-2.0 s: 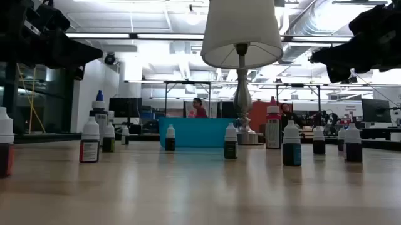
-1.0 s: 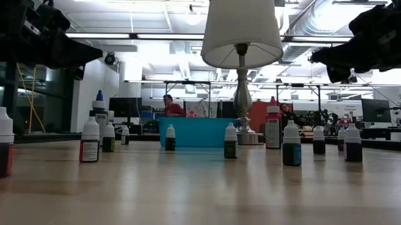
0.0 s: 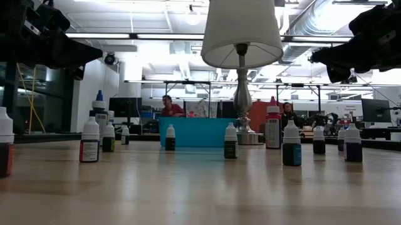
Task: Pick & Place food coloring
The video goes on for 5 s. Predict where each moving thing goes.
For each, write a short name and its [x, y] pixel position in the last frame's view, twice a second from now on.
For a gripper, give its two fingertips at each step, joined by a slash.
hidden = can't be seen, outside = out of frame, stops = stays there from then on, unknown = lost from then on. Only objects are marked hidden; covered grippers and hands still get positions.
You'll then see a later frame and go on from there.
robot's left gripper: [101, 56]/[101, 56] [101, 56]/[101, 56] [101, 56]/[101, 56] [101, 56]/[101, 56] [101, 56]/[101, 56] [101, 56]/[101, 56] [101, 53]/[101, 53] [101, 38]/[101, 38] [97, 12]/[97, 12] [95, 1]/[95, 1] [108, 13]/[107, 9]

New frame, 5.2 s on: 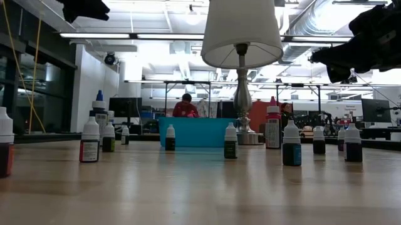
large food coloring bottle with blue cap: [98, 120] [98, 120] [98, 120] [98, 120] [98, 120] [98, 120] [98, 120] [101, 111] [103, 102] [140, 84] [157, 84]
robot's left gripper: [110, 19]/[111, 13] [95, 37]/[99, 31] [95, 57]/[90, 52] [100, 79]/[99, 77] [102, 90]/[107, 90] [96, 103]/[101, 104] [98, 104]/[102, 105] [99, 104]/[101, 105] [107, 87]/[108, 86] [141, 72]/[139, 71] [153, 70]/[146, 71]

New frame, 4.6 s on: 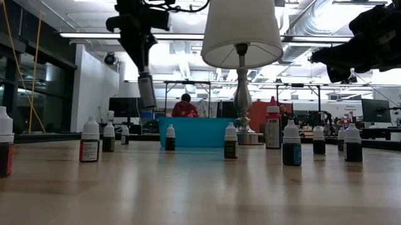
large food coloring bottle with blue cap: [146, 83] [159, 84] [167, 97] [164, 113] [164, 120] [168, 122] stops
robot's left gripper: [146, 71]/[143, 71] [159, 69]/[152, 70] [171, 86]/[165, 88] [165, 97]/[159, 98] [165, 99]/[160, 100] [168, 98]/[161, 100] [170, 78]/[165, 77] [131, 85]/[130, 83] [116, 112]/[121, 113] [124, 125]/[130, 126] [124, 130]/[129, 132]

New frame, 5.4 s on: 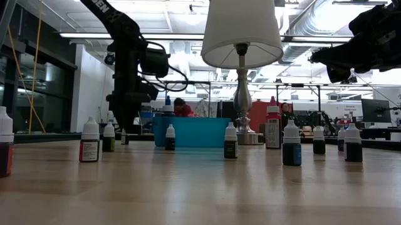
small food coloring bottle with white cap: [125, 135] [126, 133] [127, 132] [128, 130] [154, 108] [173, 113] [184, 116] hidden hidden hidden hidden
robot's left gripper: [123, 130]/[127, 132] [124, 132]/[128, 133] [124, 134]/[126, 136] [129, 127]/[130, 127] [153, 102]/[154, 101] [172, 104]/[174, 103] [177, 116]/[179, 116] [173, 122]/[175, 121] [172, 126]/[174, 126] [171, 127]/[173, 127] [169, 127]/[175, 127]

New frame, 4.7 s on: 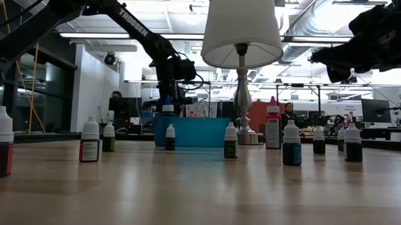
robot's left gripper: [170, 127]/[174, 127] [169, 127]/[175, 127] [176, 110]/[181, 110] [151, 91]/[156, 91] [106, 77]/[111, 75] [52, 56]/[54, 50] [15, 39]/[4, 30] outside [3, 54]/outside [10, 74]/outside outside

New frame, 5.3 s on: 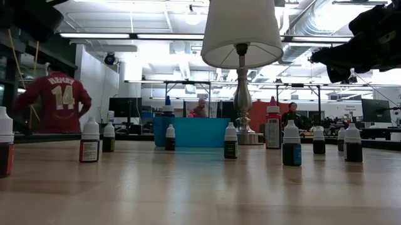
large purple food coloring bottle: hidden hidden hidden hidden [4, 13] hidden hidden hidden [137, 40] [157, 75] [175, 97]
robot's left gripper: outside outside outside outside outside outside outside outside [135, 38]/[135, 36] [152, 76]/[155, 75] [175, 94]/[180, 92]

